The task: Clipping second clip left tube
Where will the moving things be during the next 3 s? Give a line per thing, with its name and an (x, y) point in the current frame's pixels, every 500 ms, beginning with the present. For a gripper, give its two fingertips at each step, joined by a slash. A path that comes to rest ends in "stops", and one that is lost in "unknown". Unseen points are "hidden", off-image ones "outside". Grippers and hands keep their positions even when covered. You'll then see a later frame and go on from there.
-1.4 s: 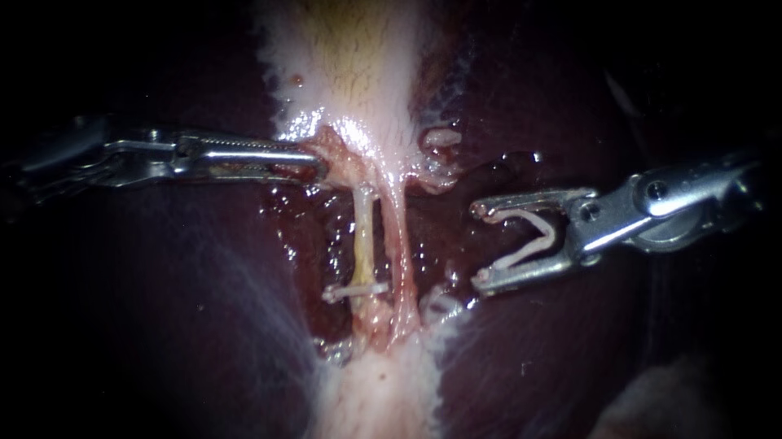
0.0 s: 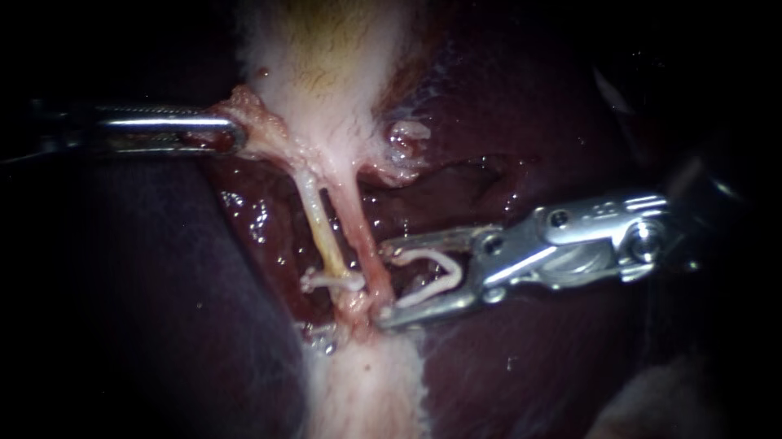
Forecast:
white surgical clip: (424, 278) (394, 272) (364, 267) (338, 279) (324, 307) (312, 334) (312, 338)
yellowish tube: (325, 239) (324, 239) (323, 238) (321, 240) (315, 249) (307, 268) (312, 271)
right gripper: (382, 249)/(378, 321) (363, 244)/(350, 314) (344, 238)/(323, 308) (320, 252)/(299, 318) (288, 283)/(280, 348) (266, 311)/(266, 380) (266, 324)/(270, 372)

